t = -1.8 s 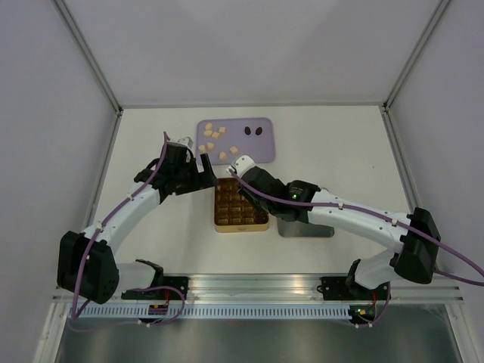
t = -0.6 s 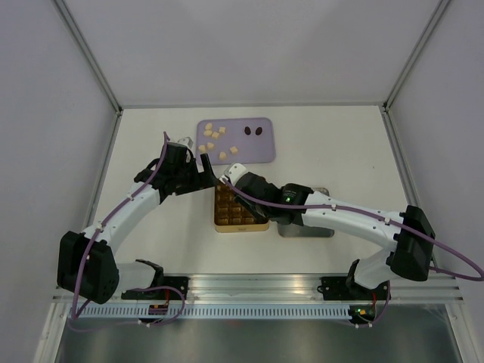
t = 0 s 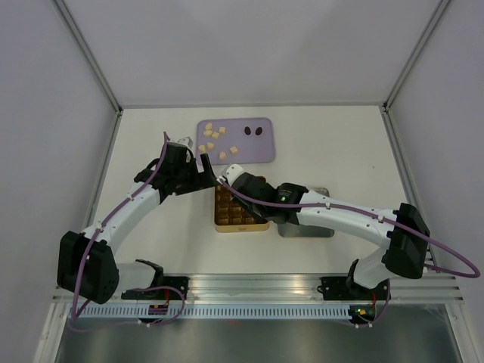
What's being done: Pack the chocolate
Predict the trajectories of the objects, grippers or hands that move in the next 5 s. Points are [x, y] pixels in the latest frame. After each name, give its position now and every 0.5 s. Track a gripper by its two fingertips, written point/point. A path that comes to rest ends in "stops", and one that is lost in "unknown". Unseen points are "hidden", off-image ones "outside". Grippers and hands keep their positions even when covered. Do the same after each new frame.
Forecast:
robot's right gripper: [250, 205]/[253, 201] [246, 206]/[252, 200] [243, 198]/[248, 193] [252, 142]/[258, 140] [265, 132]/[271, 131] [259, 129]/[266, 128] [260, 134]/[266, 134] stops

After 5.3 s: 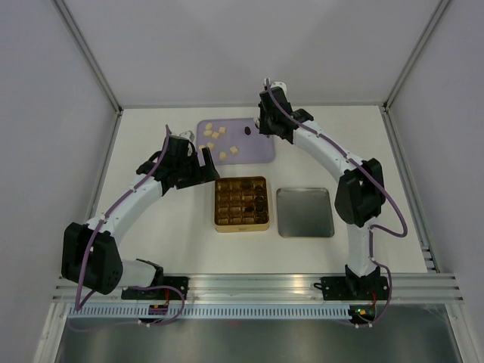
dark oval chocolate: [258, 126] [258, 142] [261, 146] [265, 150] [263, 152] stops
robot's right gripper: [263, 127]/[268, 127] [265, 143]/[270, 142] [259, 139]/[264, 138] [270, 163]/[275, 162] [271, 164]/[276, 163] [271, 166]/[278, 166] [269, 154]/[276, 154] [251, 133]/[259, 132] [251, 134]/[259, 133] [250, 128]/[256, 128] [251, 130]/[256, 129]

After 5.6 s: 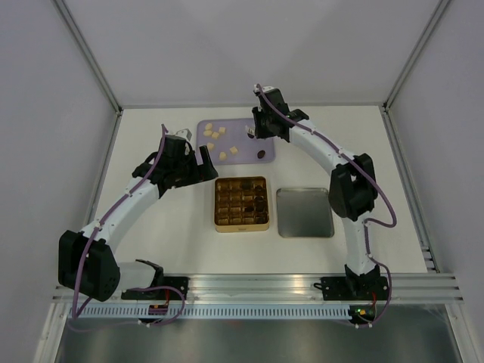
dark oval chocolate: [250, 135] [246, 156] [242, 178] [242, 188] [243, 188] [244, 189] [244, 189] [244, 189] [245, 190] [246, 193] [247, 194]
robot's right gripper: [257, 133]/[262, 132] [256, 159]/[261, 157] [254, 191]/[259, 188] [256, 194]/[261, 191] [257, 195]/[262, 191] [258, 196]/[263, 193] [259, 196]/[263, 192] [258, 196]/[263, 193] [259, 197]/[263, 193] [257, 179]/[262, 176] [268, 154]/[273, 153]

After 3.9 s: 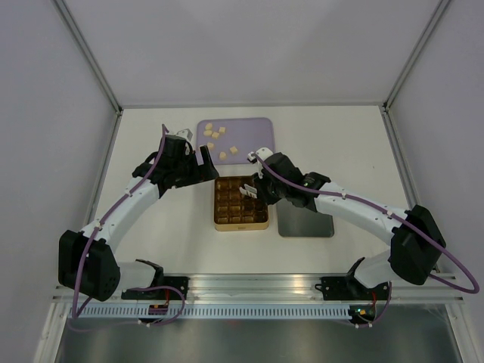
dark oval chocolate: hidden hidden [261, 154] hidden hidden hidden [256, 181] [248, 219] stops
robot's right gripper: [258, 196]/[263, 193] [259, 190]/[264, 187] [267, 152]/[272, 150] [265, 158]/[272, 157] [262, 154]/[270, 154] [265, 154]/[269, 153] [262, 177]/[266, 175] [265, 222]/[268, 219] [261, 214]/[264, 211] stops

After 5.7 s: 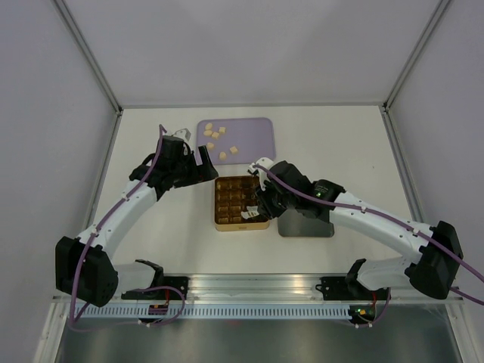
robot's right gripper: [258, 211]/[263, 206] [248, 173]/[252, 170] [243, 148]/[247, 145] [238, 145]/[244, 142] [237, 144]/[243, 141] [237, 142]/[241, 140] [241, 142]/[245, 139] [246, 141]/[250, 138] [235, 140]/[239, 138] [222, 143]/[228, 141] [222, 146]/[230, 143]

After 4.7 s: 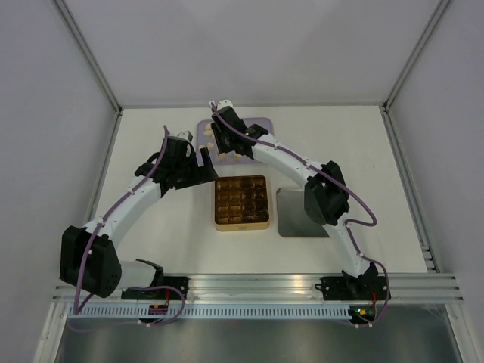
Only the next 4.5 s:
white heart-shaped chocolate: [222, 156] [222, 155] [222, 154] hidden hidden hidden hidden [224, 154] hidden [231, 166]
robot's right gripper: [221, 145]/[228, 143] [221, 147]/[229, 145] [222, 148]/[228, 146] [223, 150]/[230, 147] [222, 150]/[229, 148] [222, 150]/[229, 147] [222, 149]/[228, 147] [223, 147]/[228, 145] [226, 139]/[232, 137] [237, 159]/[243, 157]

